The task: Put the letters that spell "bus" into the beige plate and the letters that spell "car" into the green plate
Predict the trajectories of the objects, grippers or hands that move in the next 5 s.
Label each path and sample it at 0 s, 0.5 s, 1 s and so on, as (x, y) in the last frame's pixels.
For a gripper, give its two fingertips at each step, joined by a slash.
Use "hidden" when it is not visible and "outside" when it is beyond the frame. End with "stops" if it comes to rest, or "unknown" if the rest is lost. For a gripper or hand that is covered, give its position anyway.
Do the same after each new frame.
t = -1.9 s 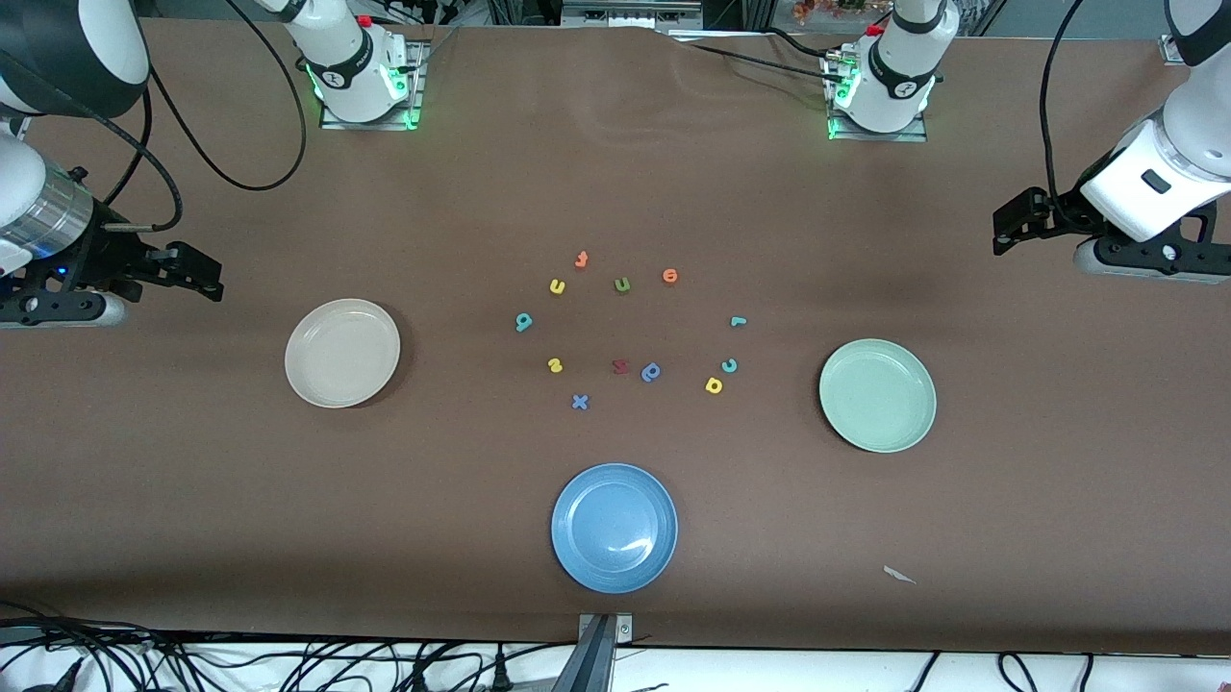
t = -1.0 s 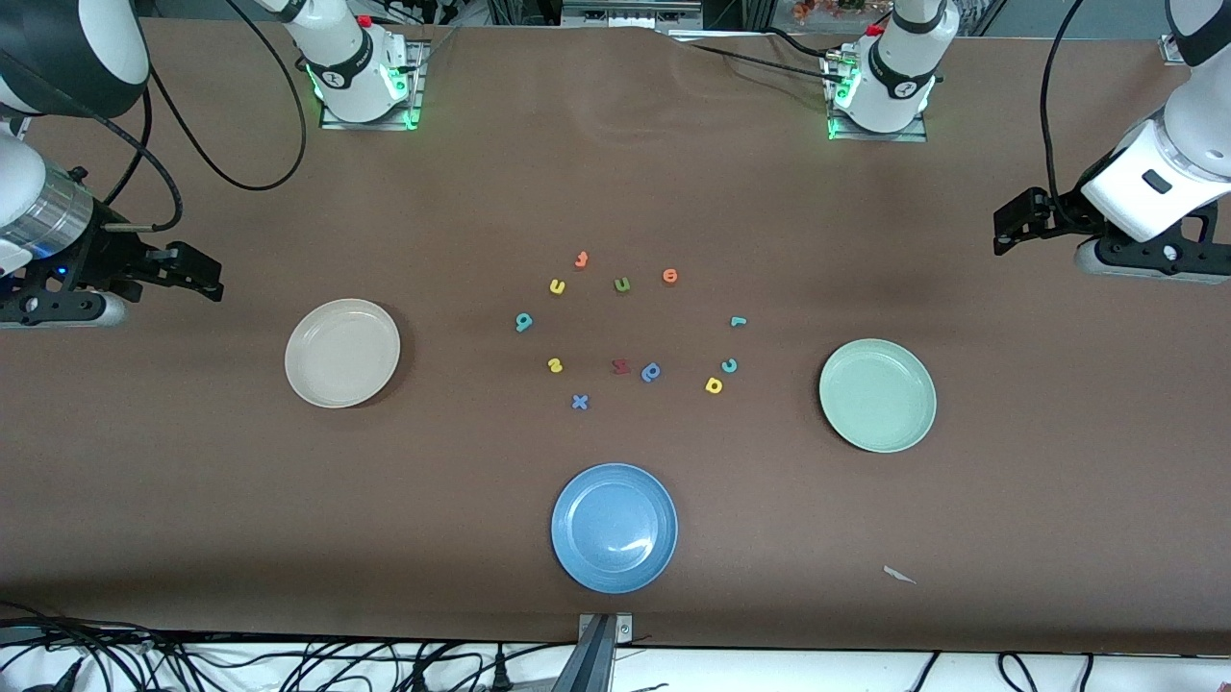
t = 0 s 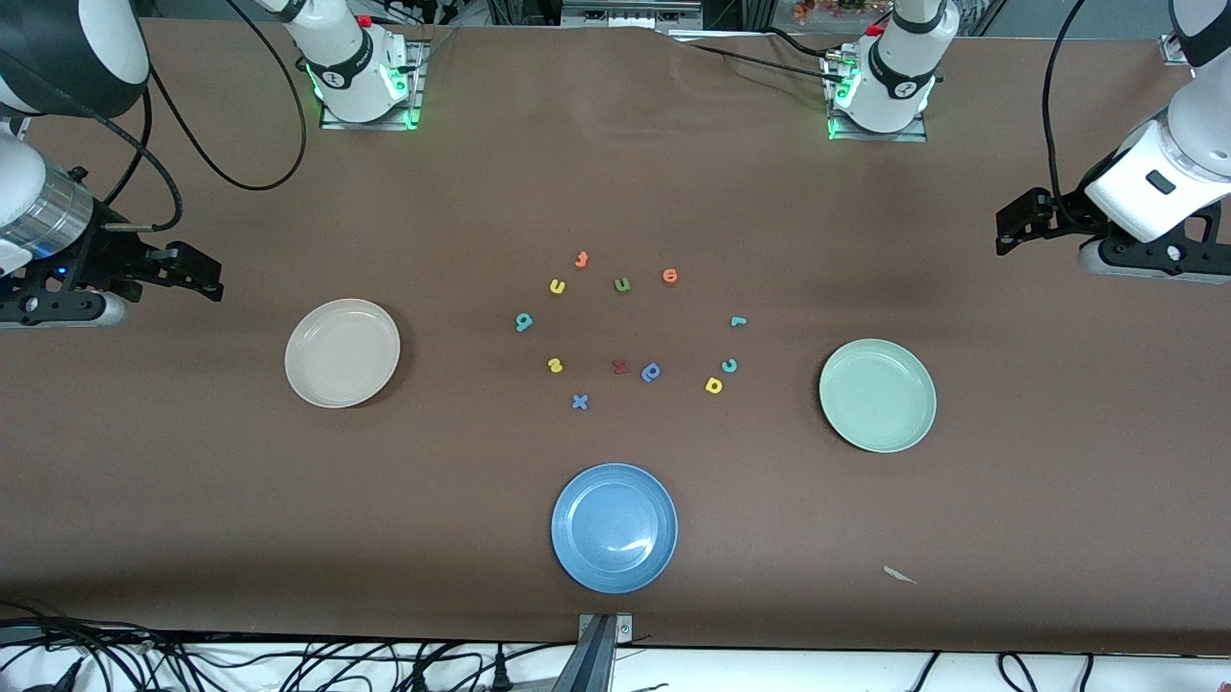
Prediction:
robot's left gripper: (1000, 247)/(1076, 253) (999, 246)/(1075, 253) (1001, 246)/(1077, 252) (1003, 246)/(1078, 252) (1002, 245)/(1078, 251) (1002, 245)/(1077, 251) (1000, 244)/(1076, 250) (1000, 244)/(1075, 250) (980, 243)/(1054, 251) (920, 247)/(991, 262) (797, 289)/(856, 314)
robot's right gripper: (145, 296)/(218, 295) (146, 296)/(219, 295) (146, 296)/(220, 295) (146, 296)/(220, 295) (147, 296)/(220, 295) (147, 296)/(220, 295) (147, 296)/(221, 295) (157, 296)/(231, 294) (157, 296)/(231, 293) (164, 295)/(237, 293) (219, 293)/(290, 294)

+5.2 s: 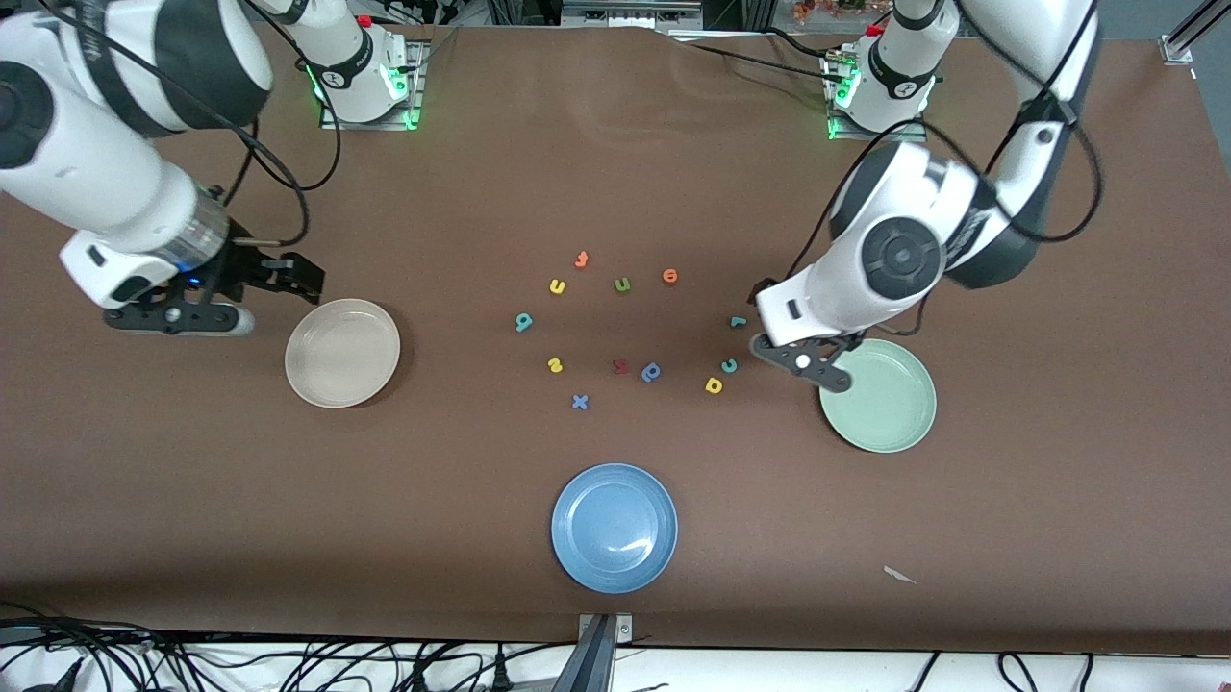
robot's left gripper: (765, 310)/(819, 336) (707, 329)/(753, 355) (700, 340)/(732, 361) (707, 349)/(736, 368) (710, 349)/(738, 369) (718, 357)/(734, 368) (723, 359)/(734, 367) (758, 353)/(771, 361) (831, 367)/(845, 374) (836, 365)/(868, 382) (762, 356)/(813, 373)
robot's right gripper: (244, 296)/(314, 298) (364, 306)/(425, 316) (448, 303)/(500, 318) (488, 313)/(531, 336) (501, 310)/(534, 344) (507, 309)/(536, 342) (513, 304)/(540, 334) (515, 307)/(538, 332) stops

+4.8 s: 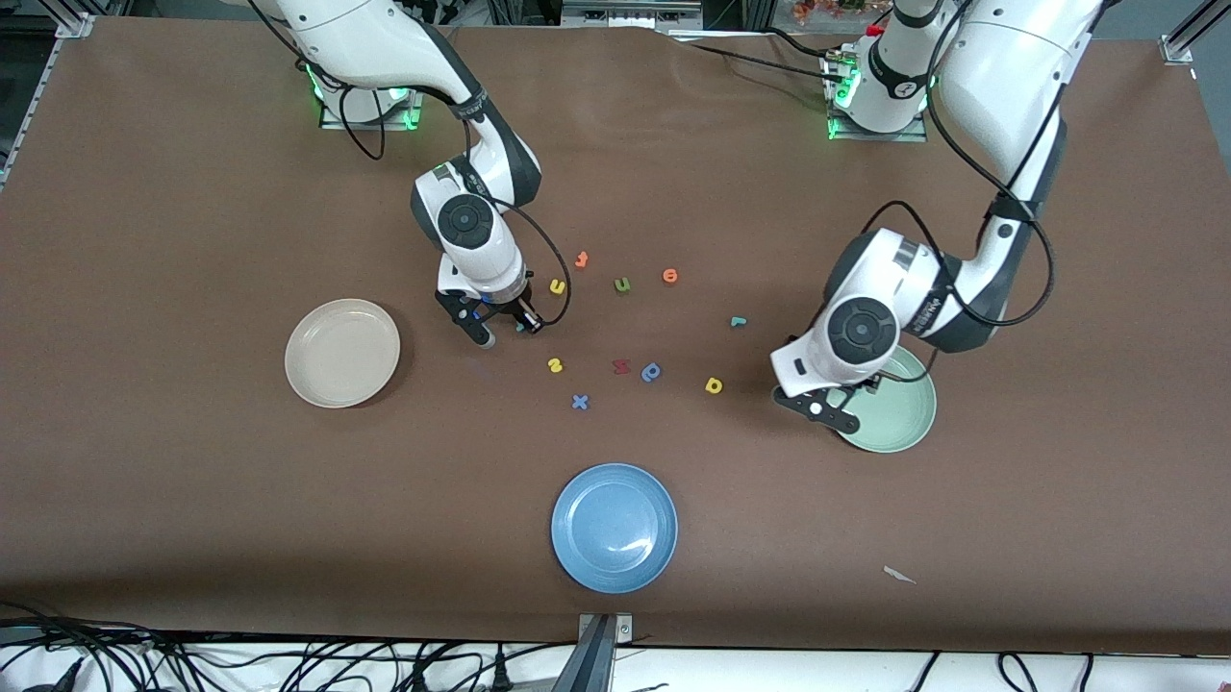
teal letter b: (523, 321) (523, 321) (519, 323) (482, 331) (402, 339) (355, 348) (347, 357) stops
yellow letter a: (714, 384) hidden hidden hidden hidden hidden hidden hidden hidden (858, 361) (858, 361)
robot's left gripper: (800, 358)/(850, 379) (718, 376)/(762, 391) (701, 383)/(740, 395) (695, 378)/(730, 388) (705, 382)/(721, 386) (738, 379)/(753, 383) (834, 378)/(851, 384) (849, 373)/(867, 382) (789, 358)/(839, 377) (722, 326)/(766, 343) (724, 318)/(754, 330)
robot's right gripper: (518, 314)/(532, 329) (520, 317)/(529, 326) (521, 317)/(530, 326) (482, 322)/(495, 329) (398, 323)/(413, 326) (338, 346)/(353, 345) (335, 340)/(377, 342) (419, 327)/(469, 339) (495, 332)/(546, 328) (512, 347)/(559, 332) (524, 360)/(567, 344)

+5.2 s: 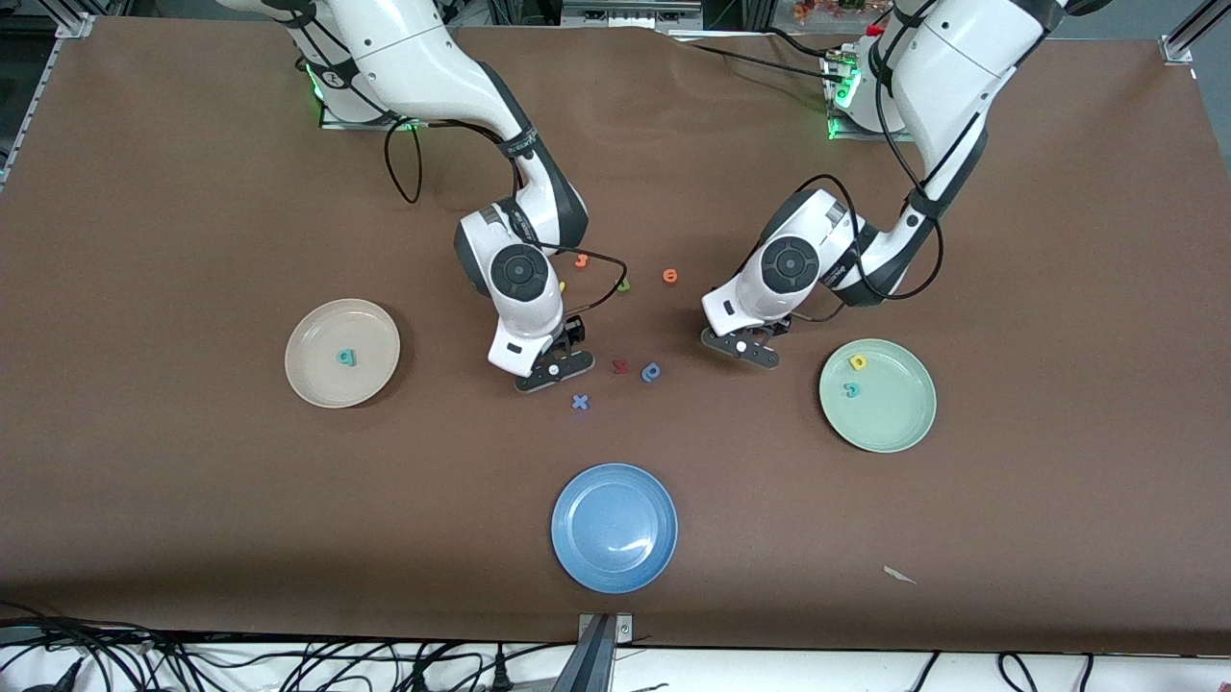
yellow letter s: hidden hidden hidden hidden (552, 366) (520, 382) hidden hidden (371, 348) stops
robot's left gripper: (722, 315)/(753, 327) (731, 314)/(746, 319) (729, 318)/(743, 323) (781, 336)/(797, 340) (893, 374)/(914, 383) (871, 355)/(925, 380) (952, 293)/(1025, 315) (1016, 270)/(1096, 287) (1000, 255)/(1077, 269) (992, 236)/(1068, 251) (997, 232)/(1073, 247)
robot's right gripper: (526, 362)/(566, 347) (534, 363)/(566, 352) (541, 365)/(565, 356) (546, 365)/(560, 360) (552, 363)/(563, 360) (518, 377)/(529, 374) (408, 371)/(421, 368) (360, 345)/(371, 341) (362, 335)/(402, 328) (480, 293)/(525, 303) (532, 279)/(572, 300)

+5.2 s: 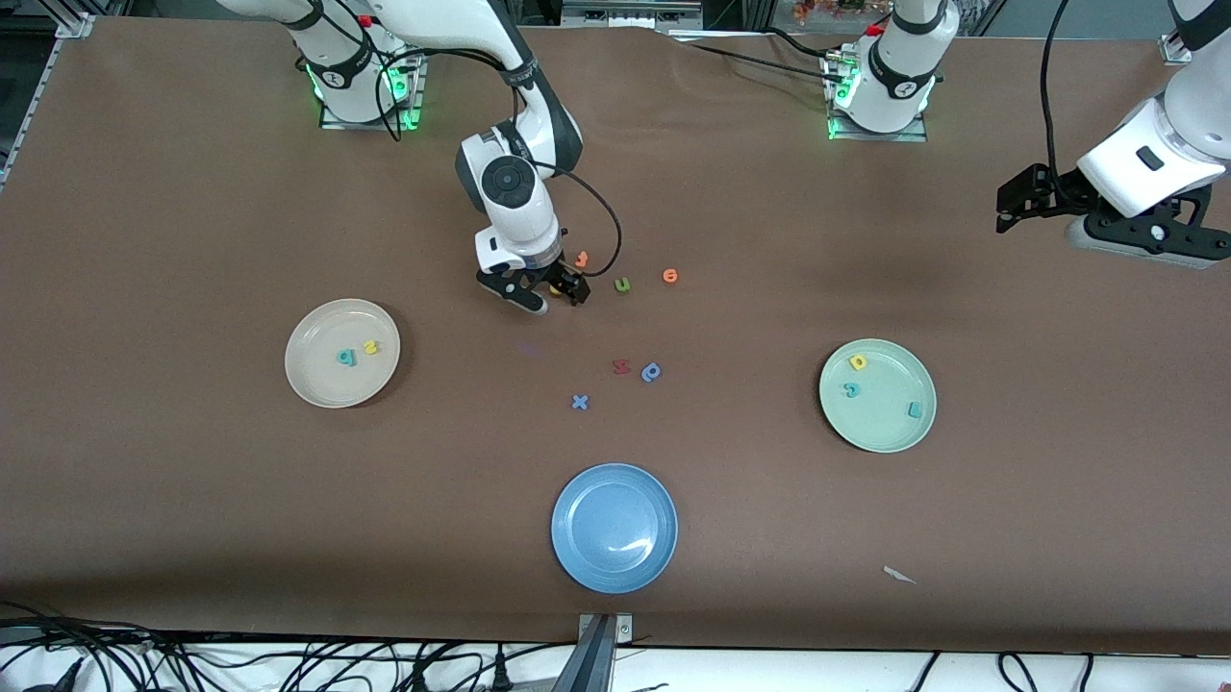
robot's right gripper: (535, 280)/(574, 300) (539, 281)/(572, 299) (545, 283)/(567, 295) (550, 286)/(563, 292) (541, 292)/(553, 297) (433, 337)/(447, 338) (327, 352)/(342, 350) (329, 352)/(379, 349) (349, 342)/(404, 345) (336, 327)/(393, 331) (266, 319)/(329, 322)

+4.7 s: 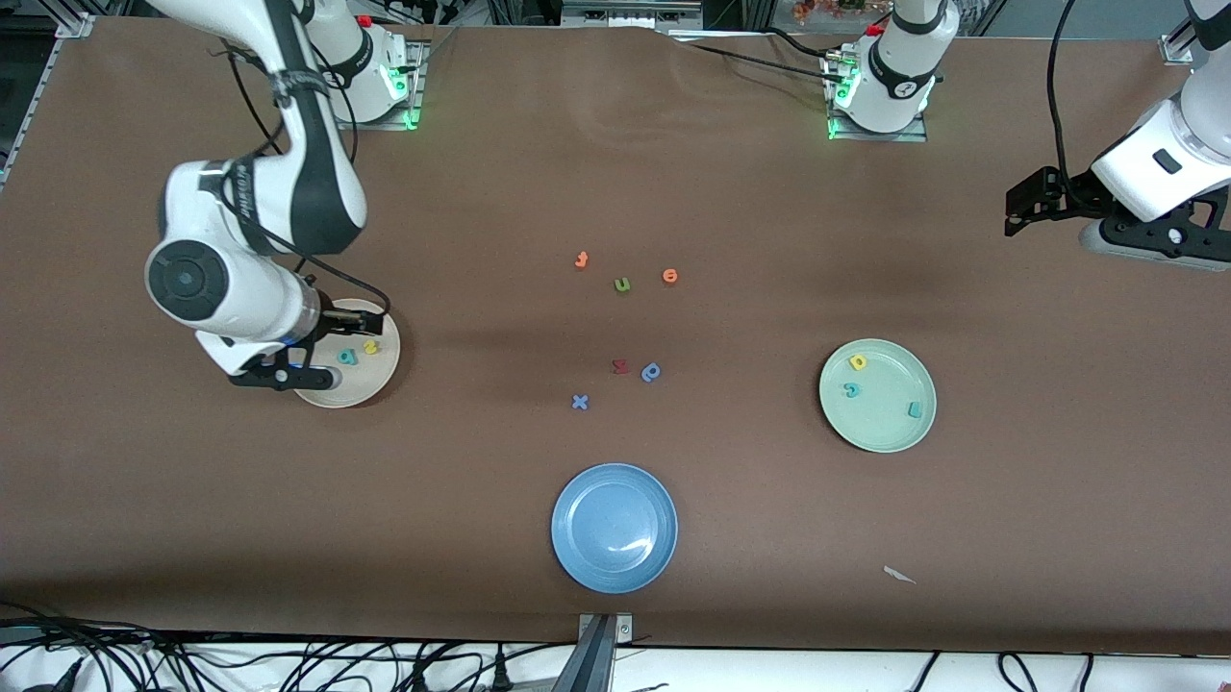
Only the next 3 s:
robot's right gripper: (313, 325)/(372, 329) (231, 294)/(297, 296) (168, 238)/(240, 237) (155, 225)/(229, 225) (140, 217)/(215, 217) (138, 220)/(212, 217) unknown

